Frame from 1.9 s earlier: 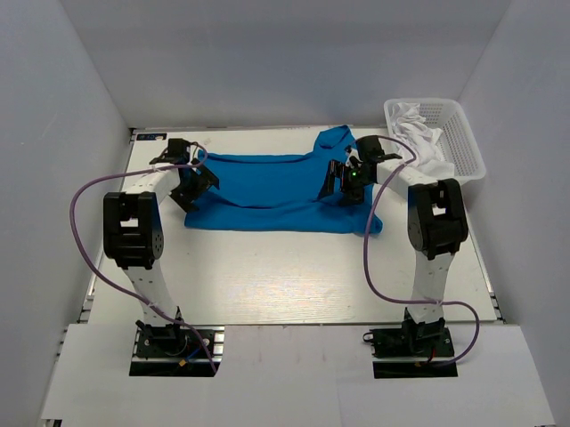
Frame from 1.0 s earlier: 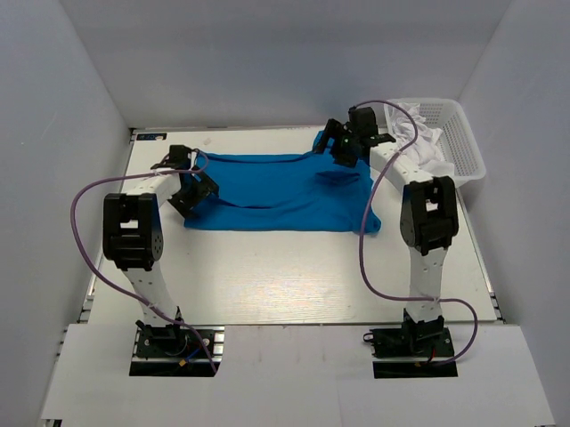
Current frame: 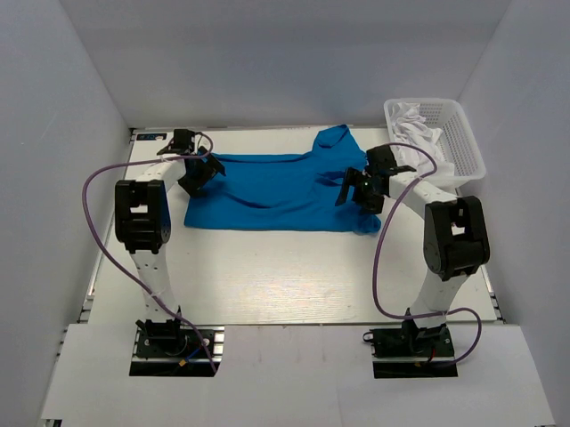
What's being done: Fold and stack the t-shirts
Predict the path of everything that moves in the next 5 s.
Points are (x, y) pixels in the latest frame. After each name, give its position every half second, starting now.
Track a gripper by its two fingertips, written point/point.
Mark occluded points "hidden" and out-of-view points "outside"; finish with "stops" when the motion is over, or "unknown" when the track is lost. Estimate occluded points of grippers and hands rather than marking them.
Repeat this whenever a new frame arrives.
blue t-shirt: (285, 190) (284, 190) (285, 191) (287, 191) (290, 222) (290, 239) stops
robot's left gripper: (205, 194)/(223, 176) (197, 198)/(215, 180) (196, 207)/(215, 189) (195, 226)/(215, 209) (192, 253)/(213, 234) (181, 233)/(202, 212) (186, 206)/(203, 192) (192, 201)/(198, 197) (195, 200)/(195, 200) stops
robot's right gripper: (337, 204)/(360, 212) (342, 206)/(365, 216) (343, 208)/(366, 217) (350, 207)/(371, 218) (354, 234)/(376, 245) (356, 223)/(380, 232) (348, 145)/(373, 151) (337, 163)/(354, 164) (343, 169)/(351, 170) (348, 165)/(348, 165) (357, 164)/(357, 164)

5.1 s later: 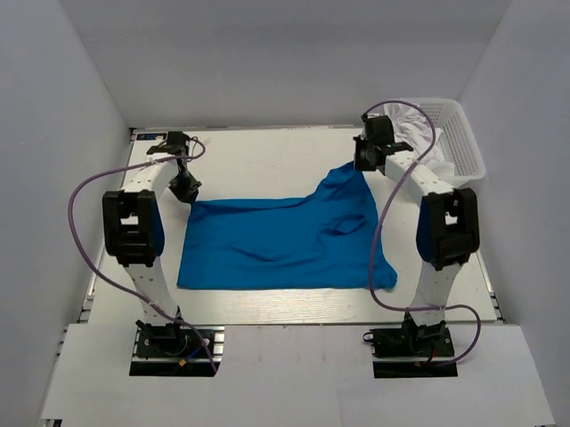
blue t-shirt: (291, 239) (290, 245) (288, 252) (287, 254) stops
robot's left gripper: (192, 203)/(192, 203) (187, 217)/(187, 217) (185, 225)/(185, 225) (184, 233)/(186, 231) (165, 248)/(186, 231) (177, 230)/(191, 218) (169, 225)/(186, 208) (210, 221)/(218, 213) (207, 242)/(214, 235) stops
robot's right gripper: (358, 166)/(358, 166) (371, 186)/(371, 186) (377, 221)/(377, 221) (360, 269)/(381, 277) (360, 243)/(387, 249) (342, 227)/(366, 229) (342, 229)/(365, 232) (331, 232)/(353, 234) (329, 246)/(351, 245) (329, 279)/(349, 277) (323, 246)/(345, 246)

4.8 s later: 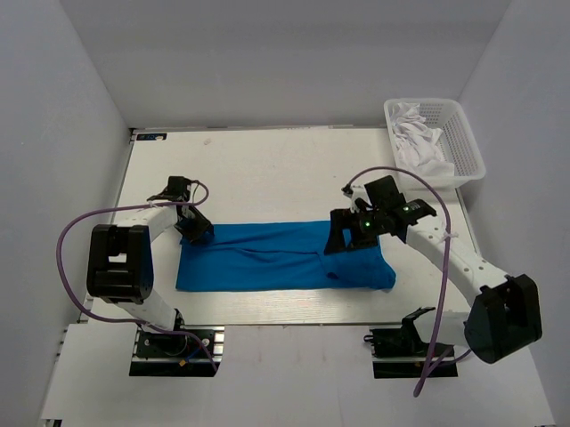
blue t-shirt: (285, 255) (280, 258) (275, 236) (284, 226) (288, 230) (290, 231) (295, 225) (304, 216) stops
robot's left gripper: (204, 242)/(212, 235) (198, 251)/(206, 244) (204, 273)/(209, 268) (253, 288)/(257, 285) (266, 272)/(291, 269) (224, 232)/(252, 222) (213, 225)/(239, 211) (231, 228)/(257, 219) (260, 284)/(285, 283) (272, 296)/(287, 296) (282, 295)/(282, 295)
robot's right gripper: (325, 252)/(346, 249) (333, 237)/(357, 244) (310, 166)/(329, 177) (283, 145)/(298, 153) (288, 149)/(306, 153) (292, 187)/(315, 185) (295, 222)/(319, 220) (306, 208)/(328, 206) (319, 262)/(341, 260) (326, 292)/(347, 296) (336, 294)/(336, 294)

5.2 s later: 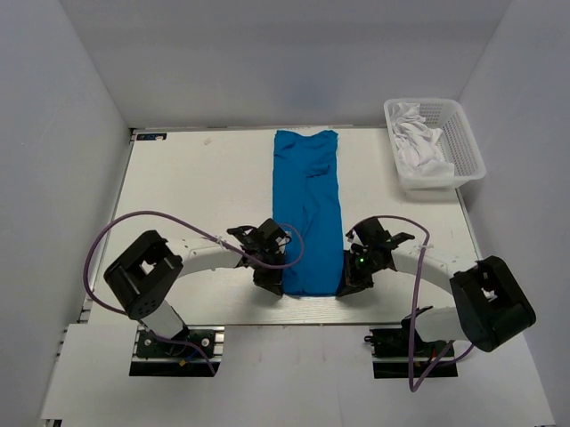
blue t-shirt: (307, 215) (307, 193) (306, 181) (307, 179) (307, 179) (307, 179) (307, 179) (307, 180) (306, 190) (313, 207) (313, 204)
robot's left gripper: (282, 293)/(282, 293) (292, 219)/(292, 219) (278, 180)/(278, 180) (282, 174)/(282, 174) (279, 171)/(292, 167) (246, 170)/(269, 160) (265, 215)/(285, 211) (279, 220)/(282, 219) (278, 231)/(278, 231) (283, 211)/(283, 211) (282, 178)/(282, 178)
robot's right gripper: (337, 294)/(337, 294) (328, 225)/(328, 225) (329, 175)/(329, 175) (331, 171)/(331, 171) (324, 166)/(331, 171) (324, 155)/(342, 165) (331, 213)/(350, 224) (332, 219)/(341, 224) (340, 229)/(340, 229) (354, 206)/(354, 206) (350, 182)/(350, 182)

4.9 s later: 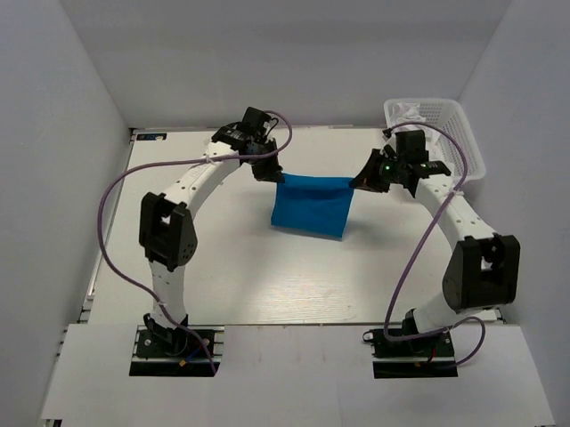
blue t-shirt: (313, 206) (313, 201) (313, 202) (313, 202) (310, 205) (306, 206) (301, 206) (299, 206) (232, 177) (190, 158) (178, 153)
robot's left gripper: (282, 181)/(282, 181) (278, 172)/(295, 165) (284, 176)/(305, 170) (296, 205)/(315, 199) (287, 216)/(306, 209) (274, 202)/(296, 197) (258, 198)/(278, 196) (271, 205)/(271, 205) (206, 170)/(206, 170) (158, 147)/(158, 147) (148, 144)/(148, 144)
robot's right gripper: (351, 185)/(351, 185) (345, 172)/(354, 178) (333, 163)/(350, 172) (320, 198)/(332, 209) (318, 209)/(328, 222) (325, 198)/(339, 206) (330, 205)/(347, 211) (336, 205)/(355, 212) (341, 198)/(361, 206) (344, 190)/(365, 198) (343, 189)/(364, 197)

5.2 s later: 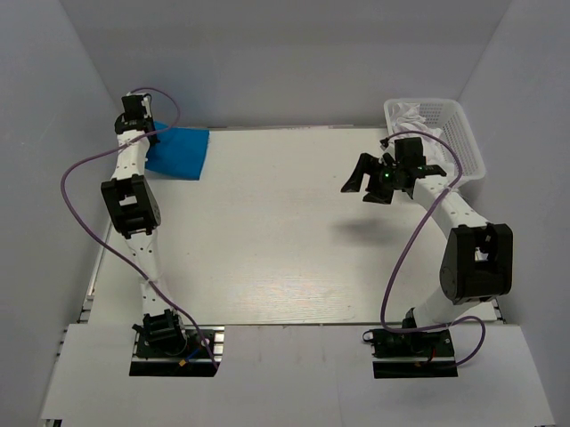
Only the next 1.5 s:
robot's left gripper: (147, 144)/(147, 144) (130, 146)/(155, 140) (180, 157)/(205, 149) (242, 203)/(268, 199)
robot's right gripper: (343, 190)/(363, 198) (342, 190)/(362, 199) (342, 199)/(362, 207) (347, 218)/(367, 223)

